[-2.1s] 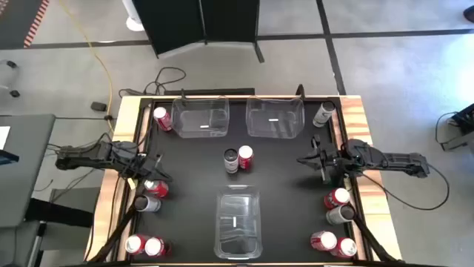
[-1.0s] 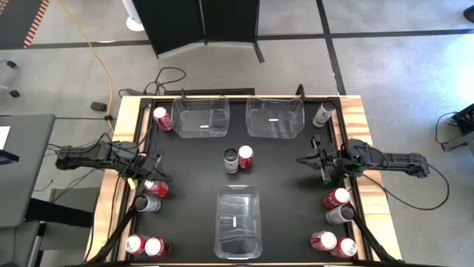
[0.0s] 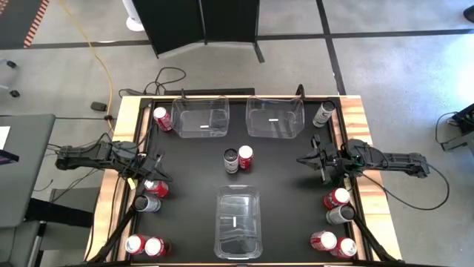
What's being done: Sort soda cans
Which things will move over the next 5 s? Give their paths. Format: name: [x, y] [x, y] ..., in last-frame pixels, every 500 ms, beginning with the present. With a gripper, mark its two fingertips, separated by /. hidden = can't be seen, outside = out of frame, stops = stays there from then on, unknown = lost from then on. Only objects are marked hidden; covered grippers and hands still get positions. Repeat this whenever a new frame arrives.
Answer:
robot's left gripper: [173, 181]/[173, 181] [178, 165]/[178, 165] [178, 163]/[178, 163] [179, 156]/[179, 156] [169, 134]/[169, 134] [175, 131]/[175, 131] [187, 128]/[187, 128] [175, 120]/[175, 120] [171, 111]/[179, 114] [150, 109]/[168, 111] [154, 106]/[172, 108]
robot's right gripper: [298, 161]/[297, 160] [298, 161]/[298, 159] [299, 160]/[298, 159] [331, 134]/[330, 132] [333, 128]/[332, 126] [319, 114]/[317, 113] [313, 96]/[316, 93] [305, 96]/[310, 94] [297, 107]/[301, 104] [298, 113]/[303, 110] [298, 120]/[303, 116]

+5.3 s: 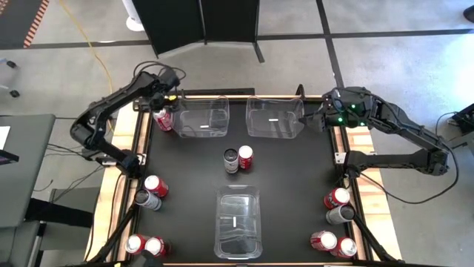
red soda can: [163, 119] [163, 116] [163, 109] [168, 92] [181, 97] [190, 105] [191, 109] [191, 112] [190, 114] [190, 114] hidden
robot's left gripper: [150, 111]/[168, 112] [155, 117]/[172, 118] [156, 112]/[170, 112] [158, 86]/[173, 87] [177, 95]/[191, 100] [186, 99]/[198, 105] [186, 108]/[199, 113] [181, 105]/[197, 111] [196, 100]/[207, 112] [209, 119]/[214, 138] [208, 122]/[214, 140]
robot's right gripper: [298, 120]/[303, 116] [298, 117]/[304, 114] [298, 117]/[304, 114] [295, 115]/[300, 111] [292, 120]/[298, 116] [293, 124]/[297, 120] [292, 124]/[297, 120] [286, 130]/[291, 125] [274, 147]/[278, 134] [252, 164]/[252, 148] [246, 163]/[248, 145]

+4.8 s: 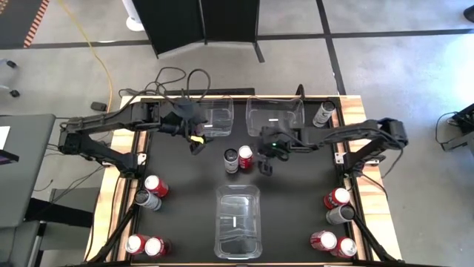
red soda can: [245, 157] [245, 157] [245, 149] [245, 140] [245, 134] [244, 133] [228, 120] [200, 109] [190, 120] [187, 122] [186, 123]
robot's left gripper: [209, 122]/[214, 140] [209, 123]/[215, 141] [217, 129]/[222, 146] [238, 121]/[240, 141] [247, 123]/[249, 142] [248, 121]/[251, 137] [221, 93]/[230, 107] [197, 100]/[207, 110] [186, 109]/[198, 116] [182, 112]/[194, 118] [181, 112]/[194, 118]
robot's right gripper: [249, 163]/[250, 145] [244, 164]/[246, 148] [247, 153]/[248, 142] [245, 140]/[247, 128] [245, 140]/[247, 127] [246, 142]/[248, 129] [246, 144]/[250, 127] [248, 136]/[255, 120] [247, 133]/[254, 117] stops

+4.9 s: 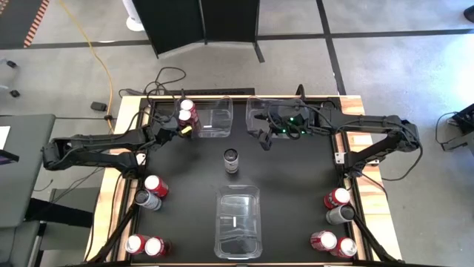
red soda can: [157, 247] [157, 247] [157, 247] [157, 247] [157, 247] [157, 247] [157, 247] [157, 247] [157, 247] [162, 243] [167, 238]
robot's left gripper: [181, 112]/[194, 118] [181, 112]/[195, 118] [182, 116]/[194, 124] [171, 142]/[182, 151] [176, 186]/[179, 200] [169, 212]/[174, 225] [153, 234]/[160, 246] [148, 233]/[152, 252] [148, 227]/[149, 249] [154, 236]/[151, 260] [155, 236]/[154, 257]
robot's right gripper: [247, 132]/[254, 117] [247, 134]/[253, 118] [246, 136]/[253, 120] [246, 136]/[252, 121] [246, 138]/[252, 123] [246, 145]/[250, 128] [246, 145]/[250, 128] [247, 143]/[251, 126] [249, 141]/[254, 125] [250, 135]/[256, 120] [250, 133]/[257, 118]

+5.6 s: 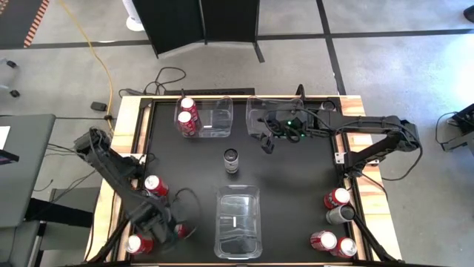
red soda can: [174, 231] hidden [196, 133] [200, 110] stops
robot's left gripper: [173, 220]/[175, 237] [183, 173]/[189, 188] [191, 119]/[201, 129] [200, 101]/[210, 110] [203, 104]/[209, 115] [203, 102]/[209, 115] [202, 96]/[209, 111] [199, 78]/[207, 94] [191, 84]/[202, 102] [194, 121]/[201, 140] [208, 136]/[215, 158]
robot's right gripper: [251, 135]/[257, 120] [254, 136]/[261, 121] [260, 136]/[267, 121] [264, 139]/[272, 126] [266, 139]/[274, 127] [266, 139]/[275, 127] [266, 137]/[276, 125] [266, 134]/[276, 123] [266, 134]/[277, 123] [260, 141]/[266, 128] [266, 154]/[272, 142]

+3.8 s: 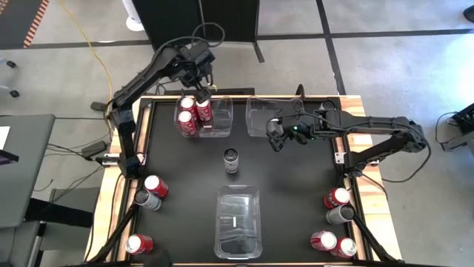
red soda can: [323, 240] [323, 240] [323, 240] [323, 240] [323, 240] [323, 240] [323, 240] [323, 240] [323, 240] [321, 237] [308, 212]
robot's left gripper: [195, 79]/[205, 95] [189, 100]/[201, 116] [200, 134]/[207, 156] [230, 136]/[234, 159] [237, 129]/[237, 152] [235, 123]/[236, 146] [233, 121]/[234, 143] [233, 119]/[233, 141] [232, 117]/[233, 139] [229, 111]/[233, 132] [222, 111]/[227, 132]
robot's right gripper: [266, 134]/[277, 123] [265, 134]/[275, 122] [258, 146]/[263, 132] [302, 171]/[312, 162] [306, 207]/[310, 193] [321, 226]/[324, 210] [326, 250]/[328, 233] [325, 249]/[329, 229] [324, 251]/[328, 231] [322, 247]/[326, 230] [312, 220]/[316, 204]

